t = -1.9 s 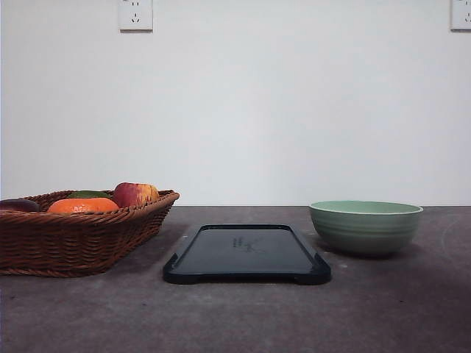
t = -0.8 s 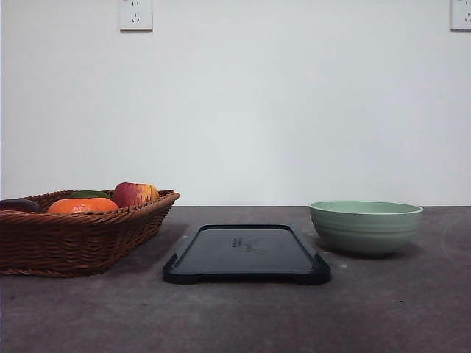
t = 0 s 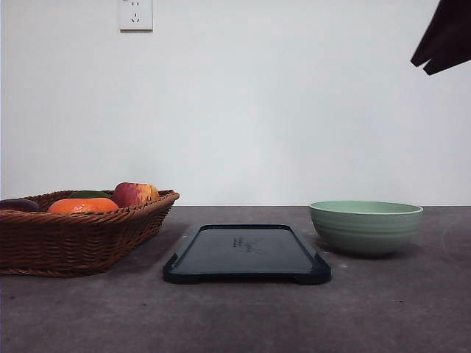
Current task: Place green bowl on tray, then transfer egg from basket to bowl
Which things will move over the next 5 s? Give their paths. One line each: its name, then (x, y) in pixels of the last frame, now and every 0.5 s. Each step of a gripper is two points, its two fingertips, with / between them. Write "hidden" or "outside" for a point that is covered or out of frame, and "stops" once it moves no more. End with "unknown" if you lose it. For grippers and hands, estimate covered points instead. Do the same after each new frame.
green bowl: (366, 228) (366, 228) (366, 228) (366, 228) (368, 219) (337, 170) (273, 146) (242, 184) (239, 215) (239, 222) (239, 222)
right gripper: (414, 64)/(427, 73) (404, 64)/(434, 76) (391, 136)/(422, 143) (395, 184)/(426, 190) (404, 200)/(422, 203) (380, 155)/(385, 156) (316, 135)/(321, 136) (283, 172)/(288, 173) (277, 200)/(283, 201) (274, 179)/(287, 181) (281, 135)/(303, 138)

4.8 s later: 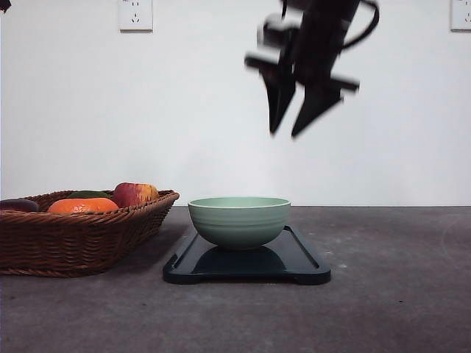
left gripper: outside outside outside (55, 98)/(95, 85) (71, 170)/(114, 166) (68, 218)/(112, 215) (63, 227)/(107, 225) (63, 228)/(107, 227) (67, 231)/(105, 230) (71, 234)/(101, 233) (72, 218)/(104, 217)
right gripper: (272, 134)/(294, 137) (298, 138)/(322, 141) (358, 135)/(383, 139) (374, 126)/(399, 130) stops

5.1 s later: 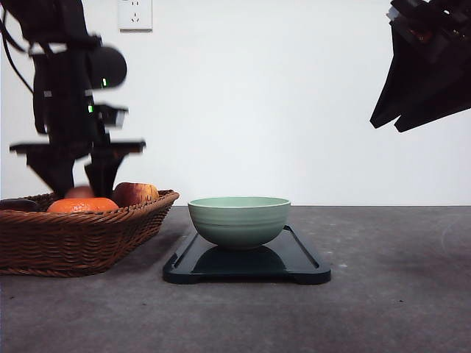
brown egg: (81, 200) (118, 138) (201, 116) (242, 162) (238, 204) (238, 213) hidden hidden hidden hidden hidden
left gripper: (72, 214)/(105, 213) (111, 152)/(143, 147) (197, 132)/(226, 120) (236, 176)/(266, 169) (231, 217)/(261, 214) (229, 225)/(260, 221) (227, 224)/(262, 220) (200, 210)/(240, 206) (130, 175)/(172, 168) (60, 140)/(105, 131) outside
right gripper: (374, 126)/(399, 130) (374, 126)/(399, 130) (374, 126)/(399, 130) (374, 126)/(399, 130) (374, 126)/(399, 130) (374, 126)/(399, 130) (374, 126)/(399, 130) (374, 126)/(399, 130) (374, 127)/(399, 131) (375, 127)/(400, 132) (374, 122)/(390, 126)

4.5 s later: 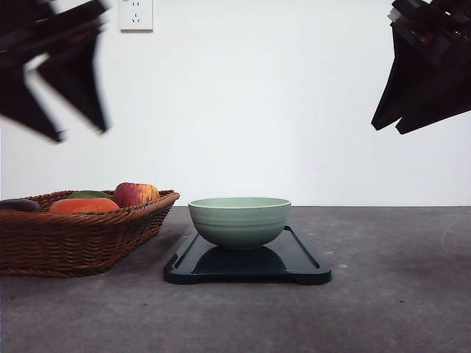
right gripper: (375, 127)/(400, 132) (374, 121)/(390, 125) (373, 116)/(380, 119) (366, 103)/(371, 107) outside outside outside outside outside outside outside

